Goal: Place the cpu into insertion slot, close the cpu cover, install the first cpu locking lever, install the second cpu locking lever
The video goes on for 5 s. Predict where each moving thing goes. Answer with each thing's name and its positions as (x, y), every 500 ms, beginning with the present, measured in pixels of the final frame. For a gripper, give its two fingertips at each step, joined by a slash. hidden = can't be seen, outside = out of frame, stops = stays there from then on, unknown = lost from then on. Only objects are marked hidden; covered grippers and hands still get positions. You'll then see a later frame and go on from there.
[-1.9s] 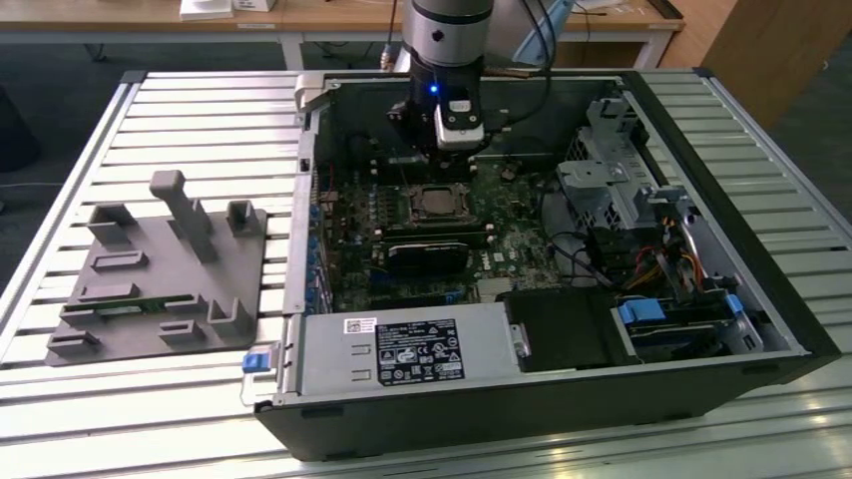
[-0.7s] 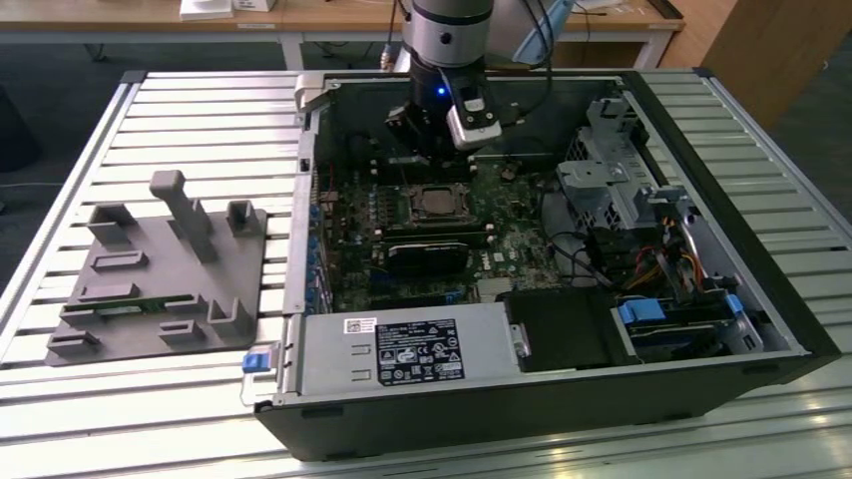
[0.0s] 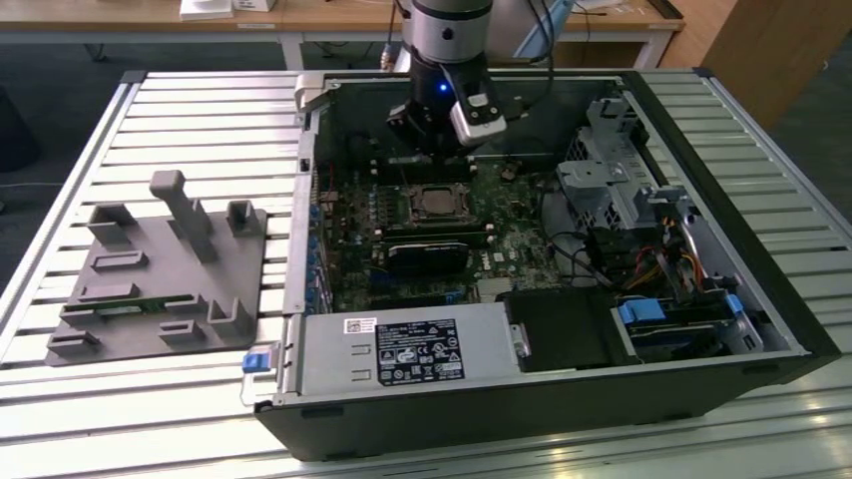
gripper: (437, 182)/(436, 182) (437, 181)/(436, 181) (436, 181)/(436, 181) (436, 181)/(436, 181) (431, 182)/(430, 182) (426, 182)/(425, 182) (422, 182)/(422, 182) (422, 182)/(421, 182) (420, 182)/(420, 182) (416, 182)/(416, 182) (412, 182)/(412, 182)

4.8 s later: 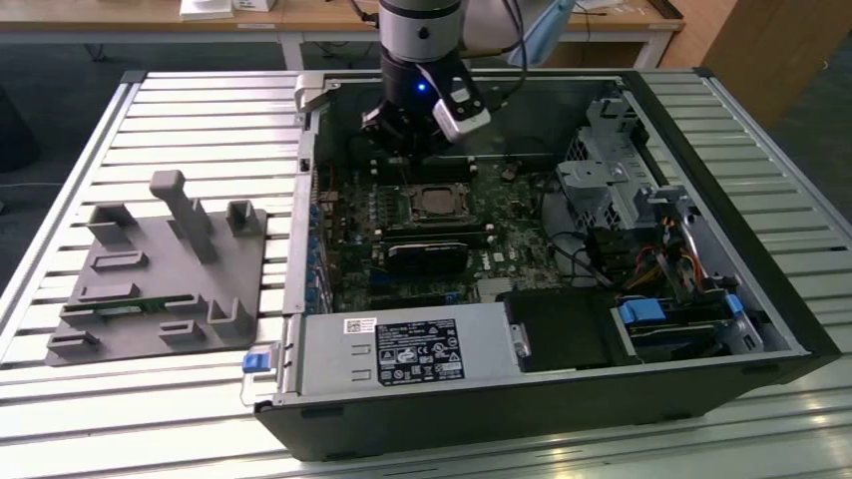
gripper: (414, 182)/(414, 182) (409, 182)/(408, 182) (404, 182)/(403, 182) (399, 182)/(399, 182) (397, 182)/(396, 182) (394, 180)/(394, 180) (391, 177)/(391, 177) (389, 174)/(388, 174) stops

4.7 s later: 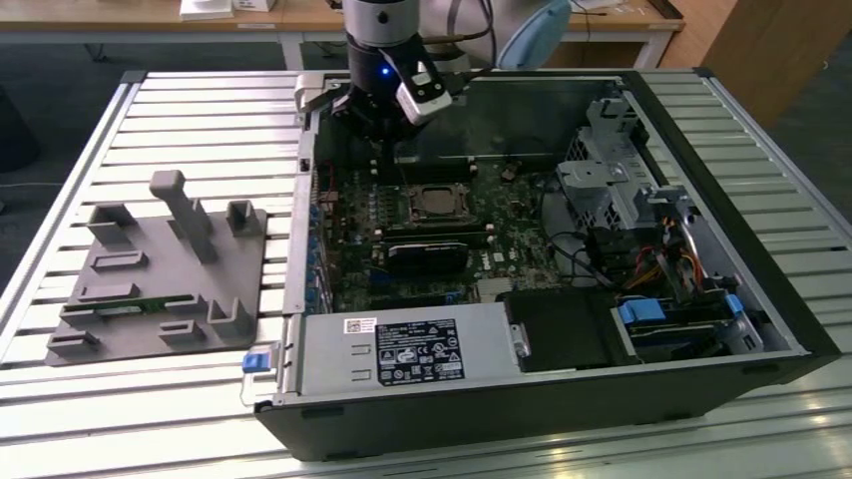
metal CPU locking lever: (398, 170) (404, 169) (414, 171) (431, 176) stops
gripper: (388, 168)/(388, 168) (396, 168)/(395, 168) (407, 167)/(406, 167) (410, 167)/(410, 167) (414, 165)/(413, 165) (415, 165)/(415, 165) (417, 165)/(417, 165) (418, 166)/(418, 166) (420, 167)/(420, 167) stops

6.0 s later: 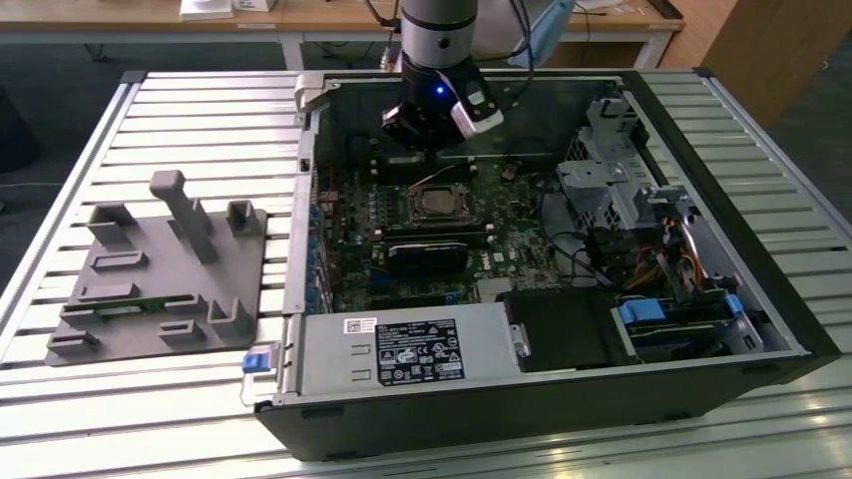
gripper: (428, 174)/(427, 174) (430, 175)/(429, 175) (432, 175)/(432, 176) (435, 175)/(435, 176) (438, 175)/(438, 175) (441, 175)/(441, 175) (443, 178)/(443, 179) (443, 182)/(443, 182) stops

